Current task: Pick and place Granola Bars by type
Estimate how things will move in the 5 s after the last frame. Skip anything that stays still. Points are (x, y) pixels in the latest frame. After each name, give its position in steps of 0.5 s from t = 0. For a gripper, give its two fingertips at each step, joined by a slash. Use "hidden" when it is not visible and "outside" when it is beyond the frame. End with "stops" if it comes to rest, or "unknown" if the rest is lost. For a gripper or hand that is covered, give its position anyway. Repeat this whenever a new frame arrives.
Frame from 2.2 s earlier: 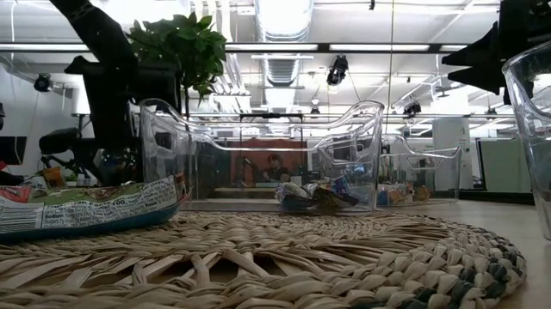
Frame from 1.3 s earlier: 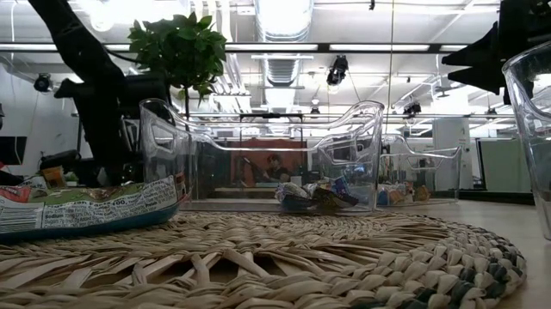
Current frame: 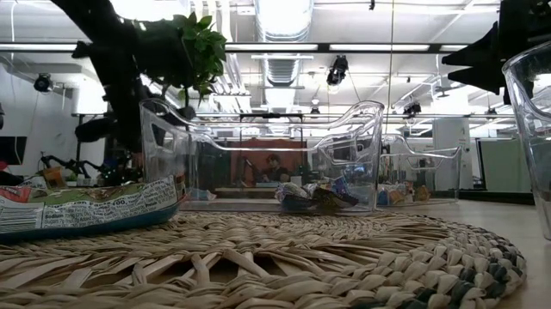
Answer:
white and brown granola bar: (160, 170) (188, 130) (217, 63) (257, 4) hidden hidden hidden hidden hidden hidden hidden
robot's left gripper: (164, 164)/(164, 164) (180, 118)/(180, 118) (221, 60)/(221, 60) outside outside outside outside outside outside outside outside
robot's right gripper: (441, 63)/(446, 76) (441, 63)/(446, 76) (441, 63)/(446, 76) (441, 63)/(446, 76) (441, 63)/(446, 76) (441, 63)/(446, 76) (447, 4)/(442, 24) outside outside outside outside

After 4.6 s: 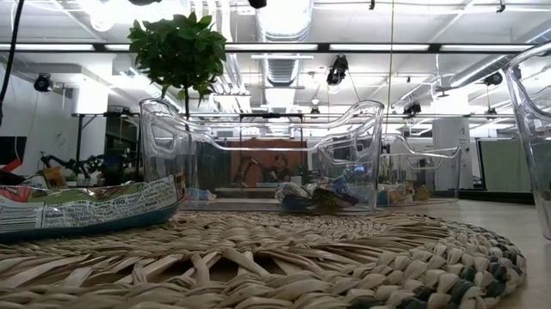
clear plastic bin: (536, 137) (536, 137) (536, 137) (536, 137) (536, 137) (536, 137) (536, 137) (527, 135) (516, 137) stops
robot's right gripper: outside outside outside outside outside outside outside outside outside outside (491, 17)/(482, 40)

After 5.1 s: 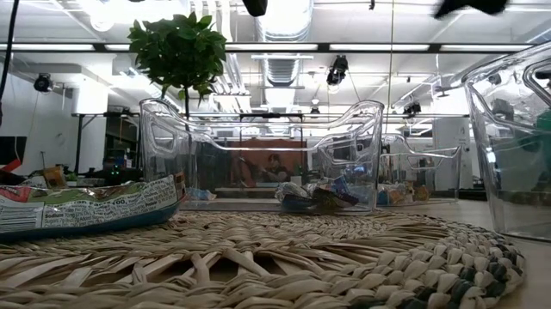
green and teal granola bar: (88, 209) (88, 209) (88, 209) (88, 209) (88, 209) (88, 209) (88, 209) (88, 209) (88, 209) (89, 211) (92, 182)
robot's left gripper: outside outside outside outside outside outside (115, 50)/(115, 14) (94, 91)/(96, 37) (66, 166)/(76, 130) (49, 208)/(57, 178) (43, 205)/(44, 203)
robot's right gripper: outside/(435, 19) outside outside outside outside outside outside outside outside outside outside

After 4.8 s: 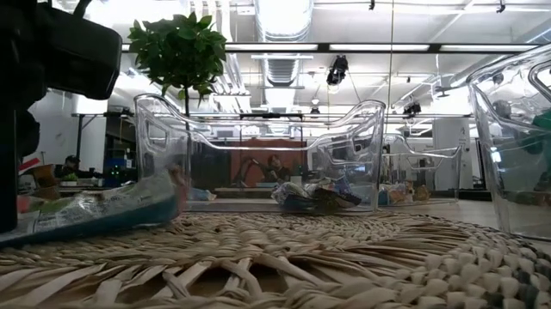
green and teal granola bar: (90, 212) (96, 137) (102, 61) hidden hidden hidden hidden hidden hidden hidden hidden
robot's left gripper: (40, 209)/(43, 196) (67, 175)/(68, 174) (82, 40)/(82, 39) outside outside outside outside outside outside outside outside

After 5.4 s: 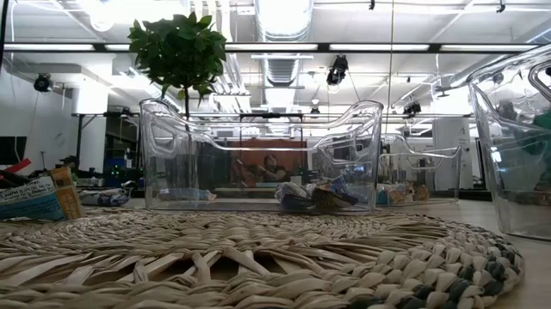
robot's right gripper: outside outside outside outside outside outside outside outside outside/(549, 90) outside outside

